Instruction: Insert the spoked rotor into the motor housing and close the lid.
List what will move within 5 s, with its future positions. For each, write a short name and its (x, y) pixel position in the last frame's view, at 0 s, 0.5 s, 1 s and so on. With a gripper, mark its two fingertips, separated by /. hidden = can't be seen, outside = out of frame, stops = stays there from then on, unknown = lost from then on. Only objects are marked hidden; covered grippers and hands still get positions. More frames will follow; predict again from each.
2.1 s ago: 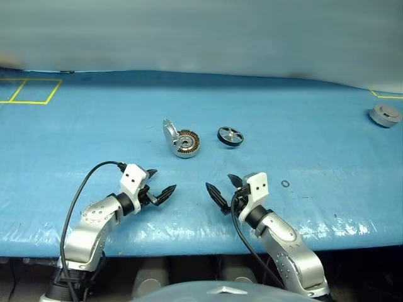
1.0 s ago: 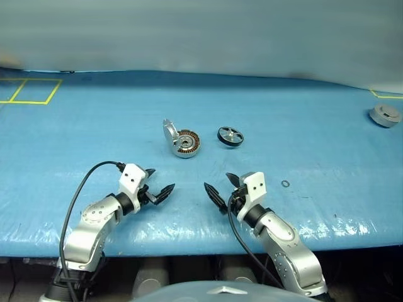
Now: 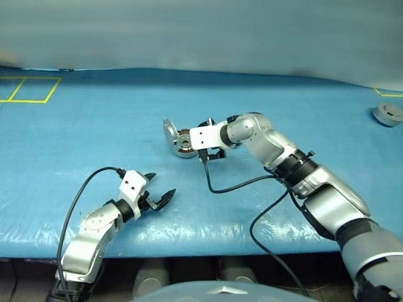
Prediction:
silver motor housing with hinged lid: (183, 140) (181, 140) (180, 140) (178, 140) (178, 142) (183, 160) (178, 172) stops
left gripper: (156, 174)/(176, 189) (156, 178)/(177, 192) (156, 178)/(177, 192) (156, 179)/(177, 193) (154, 178)/(176, 191) (154, 178)/(176, 191) (153, 180)/(174, 193) (157, 177)/(178, 192) (162, 183)/(183, 199) (162, 187)/(183, 204) (162, 188)/(183, 205)
right gripper: (199, 158)/(197, 128) (192, 157)/(189, 129) (190, 159)/(186, 131) (187, 160)/(182, 133) (186, 156)/(180, 140) (186, 183)/(184, 165) (176, 206)/(179, 181) (183, 196)/(190, 169) (200, 189)/(188, 165) (205, 186)/(184, 170) (207, 185)/(186, 172)

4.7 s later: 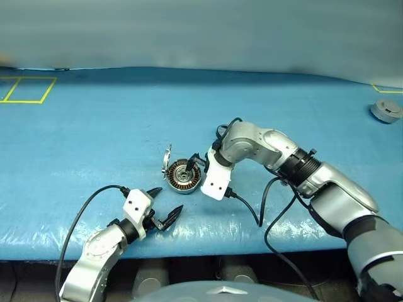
silver motor housing with hinged lid: (180, 172) (180, 172) (182, 170) (191, 167) (198, 165) (196, 166) (193, 170) stops
right gripper: (208, 185)/(187, 171) (206, 185)/(185, 173) (200, 183)/(185, 173) (198, 186)/(191, 174) (194, 189)/(195, 175) (187, 190)/(192, 174) (180, 192)/(190, 172) (189, 183)/(203, 165) (207, 168)/(225, 154) (243, 160)/(265, 157) (265, 172)/(284, 173)

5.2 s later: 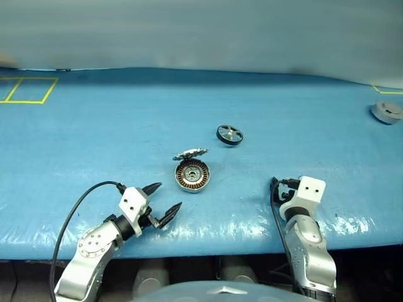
small metal washer: hidden hidden (259, 177) (221, 169) (197, 170) (192, 173) stops
right gripper: (273, 177)/(292, 180) (277, 182)/(283, 180) (256, 178)/(262, 176) (218, 171)/(225, 167) (195, 173)/(201, 167) (191, 175)/(197, 170) (191, 175)/(196, 170) (190, 174)/(195, 169) (189, 174)/(193, 171) (191, 173)/(195, 170) (211, 157)/(215, 154)

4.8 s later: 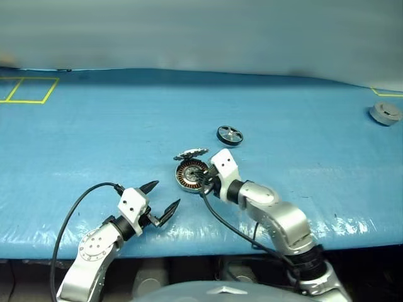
spoked rotor with black rim: (230, 137) (230, 137) (230, 137) (230, 137) (231, 136) (229, 138) (216, 149) (218, 148) stops
right gripper: (193, 173)/(198, 170) (237, 134)/(241, 129) (234, 136)/(240, 130) (231, 138)/(238, 131) (230, 139)/(237, 133) (229, 141)/(234, 136) (217, 153)/(221, 147) (218, 151)/(222, 145) stops

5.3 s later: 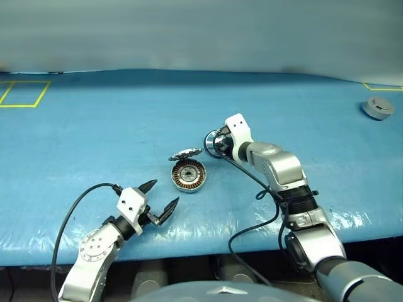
spoked rotor with black rim: (217, 144) (223, 166) (217, 183) (199, 169) (200, 172) (193, 173) stops
right gripper: (217, 147)/(221, 142) (223, 169)/(226, 161) (216, 189)/(218, 177) (196, 175)/(199, 164) (197, 177)/(201, 167) (196, 178)/(200, 168) (203, 173)/(206, 169) (187, 169)/(191, 165) (186, 173)/(189, 169) (188, 174)/(191, 170) (188, 166)/(192, 162)

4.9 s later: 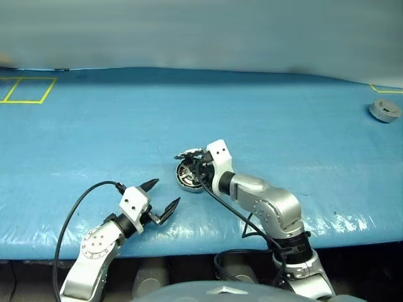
right gripper: (188, 167)/(191, 163) (189, 164)/(193, 160) (193, 172)/(197, 167) (224, 152)/(227, 148) (208, 159)/(211, 153) (192, 165)/(196, 158) (184, 174)/(193, 162) (179, 179)/(194, 160) stops

